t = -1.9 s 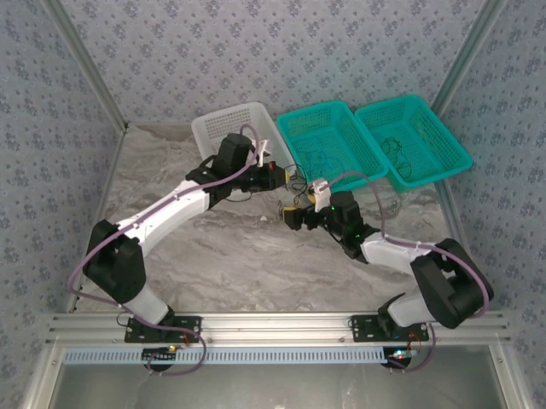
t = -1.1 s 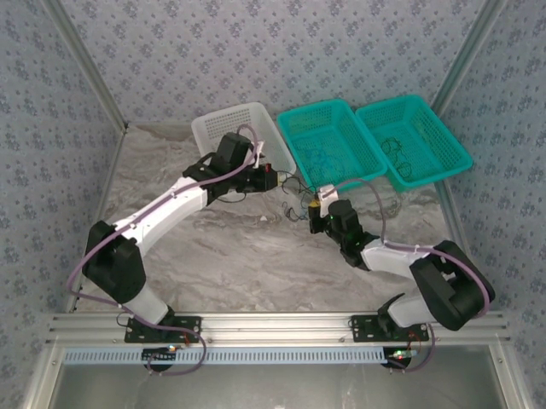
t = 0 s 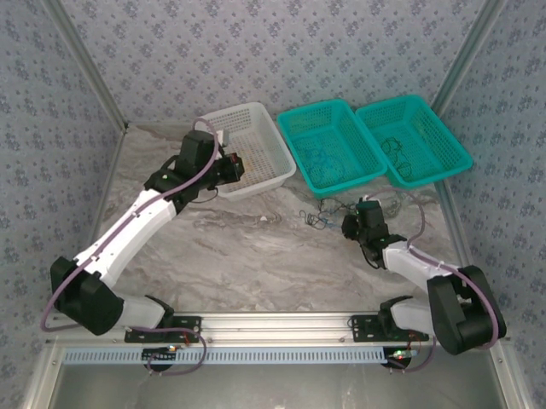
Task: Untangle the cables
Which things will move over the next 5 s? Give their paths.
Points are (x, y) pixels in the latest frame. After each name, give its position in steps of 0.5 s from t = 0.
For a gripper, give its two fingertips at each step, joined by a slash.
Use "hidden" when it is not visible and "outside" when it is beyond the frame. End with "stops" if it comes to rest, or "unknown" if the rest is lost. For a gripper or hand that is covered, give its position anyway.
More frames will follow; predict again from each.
black cable: (334, 206) (334, 206) (334, 206) (334, 206) (334, 206) (334, 206) (334, 206) (334, 207) (334, 207) (329, 208) (320, 209)
black cable: (314, 219) (320, 228) (320, 229) (320, 229) (320, 229) (320, 229) (321, 232) stops
robot's left gripper: (241, 166)/(241, 166) (269, 172)/(269, 172) (281, 174)/(281, 174) (284, 179)/(288, 179) (296, 206)/(311, 209) (308, 200)/(320, 202) (308, 209)/(320, 213) (313, 202)/(319, 204) (312, 205)/(320, 207) (313, 205)/(313, 205) (313, 196)/(313, 196)
robot's right gripper: (348, 221)/(356, 223) (338, 203)/(366, 208) (315, 202)/(337, 197) (313, 190)/(335, 191) (337, 206)/(358, 214) (337, 218)/(358, 227) (339, 220)/(360, 229) (340, 217)/(362, 226) (342, 217)/(364, 226) (340, 212)/(365, 220) (318, 206)/(340, 205)

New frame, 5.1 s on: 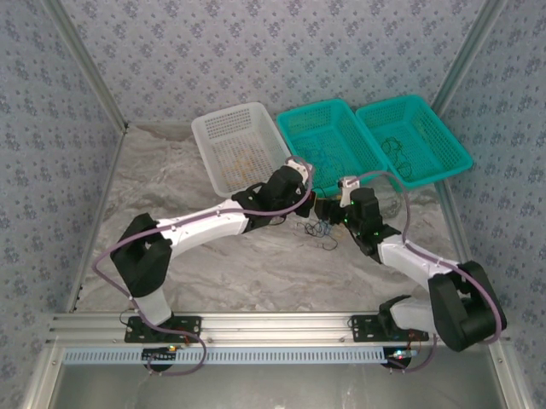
black cable: (319, 210) (302, 194) (285, 179) (217, 151) (270, 152) (279, 166) (297, 165) (315, 162) (361, 150) (404, 149) (408, 148)
black cable: (318, 234) (320, 236) (323, 237) (329, 238) stops
blue cable: (325, 226) (329, 229) (334, 232) (339, 232) stops
robot's left gripper: (312, 196)/(312, 196) (296, 162)/(296, 162) (250, 136)/(250, 136) (194, 129)/(194, 129) (234, 135)/(234, 135) (277, 147)/(277, 147) (283, 148)/(283, 148) (283, 154)/(288, 154) (259, 156)/(288, 154) (249, 168)/(277, 164) (254, 171)/(281, 165)
robot's right gripper: (318, 200)/(337, 199) (322, 206)/(326, 206) (341, 226)/(342, 226) (357, 226)/(357, 227) (317, 195)/(344, 189) (295, 183)/(316, 168) (297, 176)/(310, 167) (332, 166)/(333, 166) (381, 142)/(382, 142) (419, 118)/(435, 122) (408, 138)/(439, 148)

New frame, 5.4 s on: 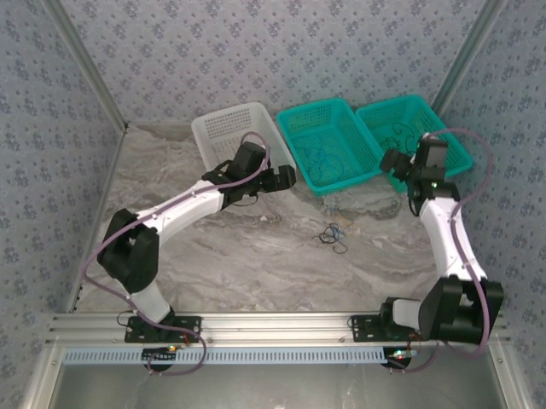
black cable: (330, 239) (330, 239) (330, 239) (330, 239) (330, 239) (326, 237) (321, 235) (319, 231) stops
blue cable: (340, 232) (340, 232) (340, 232) (340, 232) (336, 231) (333, 227) (330, 221) (329, 215) stops
yellow cable: (351, 228) (351, 228) (351, 228) (351, 228) (347, 224) (342, 216) (338, 206) (336, 195) (348, 174) (343, 176) (330, 180)
robot's left gripper: (264, 182)/(291, 177) (283, 188)/(310, 185) (281, 205)/(307, 200) (281, 209)/(308, 204) (285, 209)/(311, 206) (309, 204)/(331, 216) (320, 201)/(339, 215) (331, 208)/(337, 213) (319, 216)/(319, 216) (302, 211)/(316, 216) (289, 192)/(307, 195)
robot's right gripper: (391, 158)/(421, 172) (351, 196)/(378, 206) (329, 217)/(351, 224) (337, 221)/(354, 223) (342, 215)/(343, 214) (335, 206)/(335, 206) (335, 199)/(336, 199) (339, 191)/(340, 192) (355, 167)/(356, 167) (356, 171)/(357, 171) (334, 179)/(334, 179)

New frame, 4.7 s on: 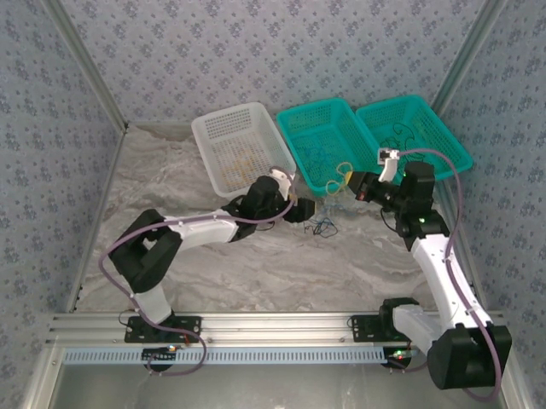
yellow cable: (339, 179) (324, 181) (322, 179) (326, 173) (308, 160) (273, 133) (253, 164) (248, 166) stops
robot's left gripper: (296, 199)/(314, 204) (295, 193)/(311, 196) (306, 187)/(316, 190) (297, 188)/(297, 188) (273, 150)/(273, 150) (252, 140)/(252, 140) (226, 162)/(254, 157) (224, 159)/(253, 153) (225, 160)/(253, 154) (234, 159)/(262, 154) (289, 165)/(312, 177)
robot's right gripper: (347, 175)/(347, 175) (331, 176)/(332, 176) (329, 174)/(329, 174) (357, 168)/(358, 168) (348, 173)/(367, 184) (349, 178)/(370, 190) (352, 196)/(376, 208) (348, 216)/(364, 223) (349, 209)/(360, 213) (352, 207)/(353, 207) (356, 181)/(357, 181)

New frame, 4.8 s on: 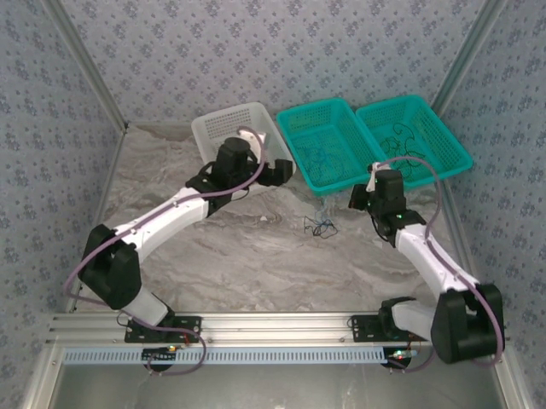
black cable: (321, 228) (323, 230) (322, 228) (320, 213) (317, 198) (320, 201) (331, 211) (327, 211) (324, 211) (320, 211) (338, 221)
blue cable: (325, 213) (330, 209) (330, 207) (330, 192) (330, 176) (333, 180) (336, 186) (334, 186) (332, 186) (330, 187) (321, 159)
robot's left gripper: (262, 159)/(289, 164) (311, 180)/(330, 199) (327, 187)/(339, 198) (328, 176)/(328, 176) (331, 153)/(331, 153) (336, 159)/(336, 159) (338, 163)/(338, 163) (337, 165)/(337, 165) (330, 167)/(330, 166) (328, 164)/(328, 164) (309, 124)/(309, 124)
robot's right gripper: (356, 189)/(356, 189) (353, 176)/(353, 176) (350, 172)/(350, 172) (339, 179)/(357, 177) (317, 195)/(337, 188) (319, 186)/(345, 181) (322, 181)/(337, 178) (326, 180)/(331, 179) (329, 186)/(330, 186) (327, 188)/(328, 188) (339, 221)/(342, 221)

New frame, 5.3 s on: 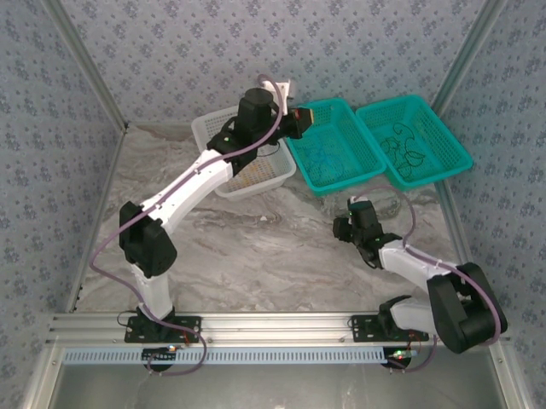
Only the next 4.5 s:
blue cable: (316, 142) (322, 141) (322, 156) (322, 162) stops
robot's left gripper: (310, 113)/(310, 113) (323, 108)/(323, 108) (311, 127)/(328, 127) (307, 142)/(334, 143) (293, 155)/(320, 157) (288, 157)/(315, 158) stops
robot's right gripper: (338, 223)/(352, 224) (349, 208)/(378, 214) (349, 213)/(376, 222) (349, 217)/(373, 226) (351, 215)/(370, 226) (351, 217)/(363, 226) (354, 224)/(364, 231) (353, 223)/(361, 229) (355, 225)/(359, 229) (358, 225)/(362, 228)

